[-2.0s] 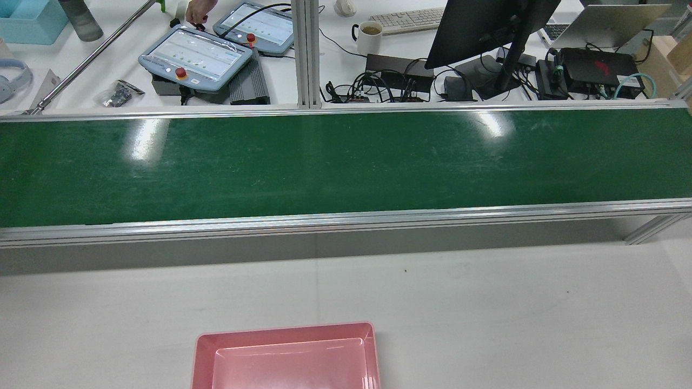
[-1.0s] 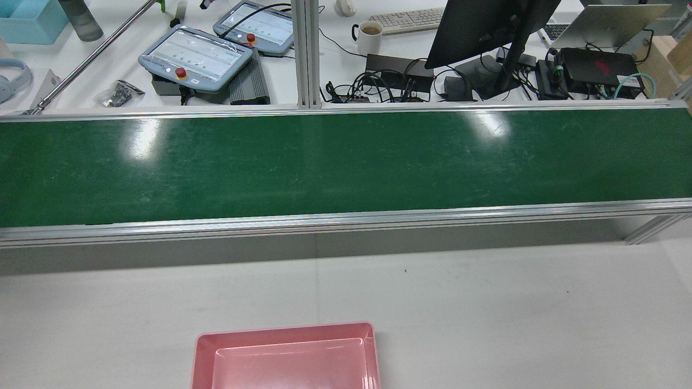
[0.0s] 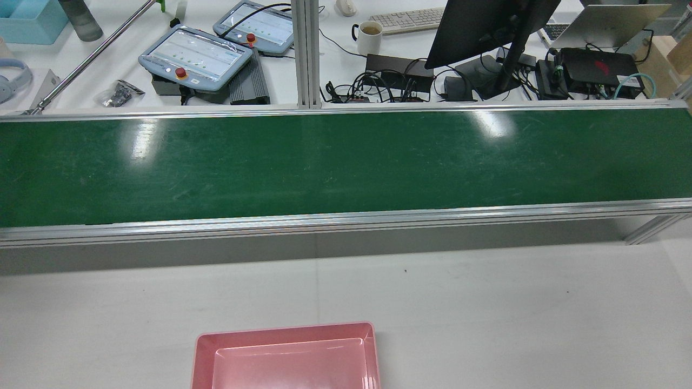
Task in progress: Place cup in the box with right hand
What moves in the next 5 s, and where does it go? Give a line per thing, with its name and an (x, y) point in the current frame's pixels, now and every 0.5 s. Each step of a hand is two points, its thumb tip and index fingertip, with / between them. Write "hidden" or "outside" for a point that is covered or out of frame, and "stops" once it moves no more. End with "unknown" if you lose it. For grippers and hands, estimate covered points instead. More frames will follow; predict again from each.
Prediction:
light blue plastic cup: hidden hidden (0, 144) (0, 143) (16, 142) (32, 141) (49, 140) (69, 140) (89, 140) (109, 139) (128, 138)
white and black robot hand: outside outside (643, 50)/(661, 13) (559, 58)/(557, 25) (495, 63)/(492, 34) (415, 74)/(417, 49) (388, 95)/(385, 69) (410, 122)/(406, 85) (424, 129)/(419, 91) (429, 128)/(424, 92) (431, 124)/(427, 92)

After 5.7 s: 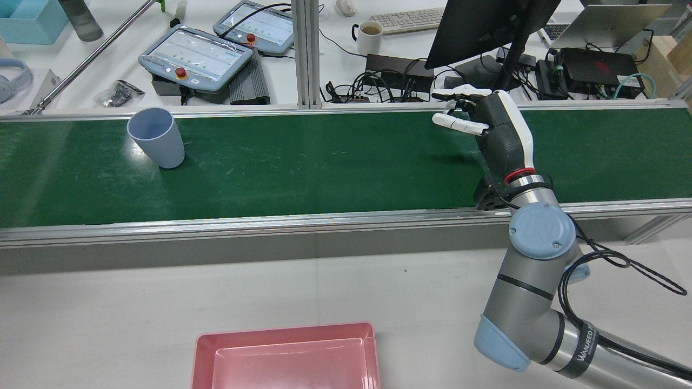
light blue plastic cup: (156, 137) (175, 137) (194, 136) (213, 135) (233, 135) (252, 135) (271, 134) (291, 133) (309, 133) (328, 132) (349, 132)
white and black robot hand: (434, 118)/(431, 92) (431, 119)/(430, 89) (430, 120)/(429, 87) (428, 123)/(427, 87) (423, 126)/(425, 91) (421, 131)/(421, 95) (419, 137)/(416, 99) stops

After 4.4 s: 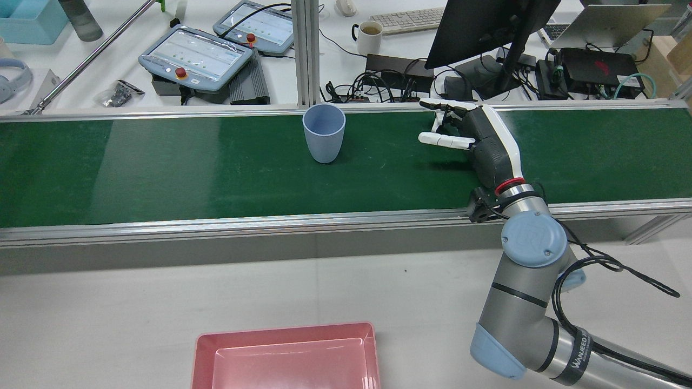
light blue plastic cup: (324, 132) (346, 132) (364, 131) (383, 131) (402, 130) (420, 130) (427, 131) (429, 132) (429, 123) (399, 124) (334, 180)
white and black robot hand: (419, 137)/(419, 103) (419, 138)/(419, 104) (416, 140)/(417, 106) (413, 142)/(414, 109) (412, 143)/(416, 110) (411, 143)/(418, 110) (410, 142)/(419, 111) (412, 149)/(418, 113) (409, 142)/(414, 102) (380, 149)/(375, 103) (324, 215)/(300, 163)

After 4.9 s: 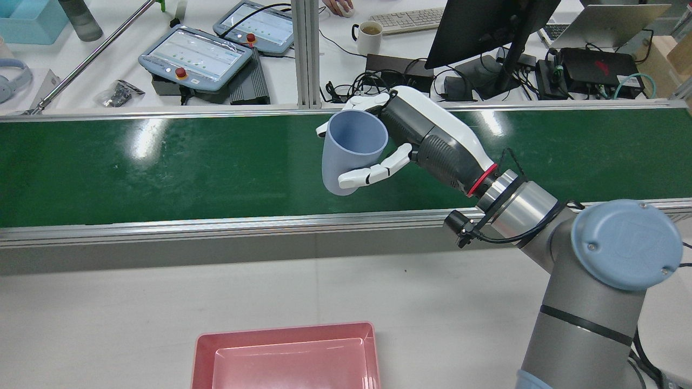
light blue plastic cup: (353, 150) (271, 284) (266, 347) (275, 355) (282, 364) (303, 374) (323, 384) (332, 388) stops
white and black robot hand: (339, 182)/(318, 132) (269, 331)/(239, 273) (267, 385)/(236, 328) (283, 388)/(245, 342) (310, 363)/(267, 313) (362, 301)/(316, 239) (414, 238)/(364, 165) (487, 182)/(439, 110) (577, 130)/(533, 71) (659, 89)/(623, 43) (691, 103)/(675, 66)

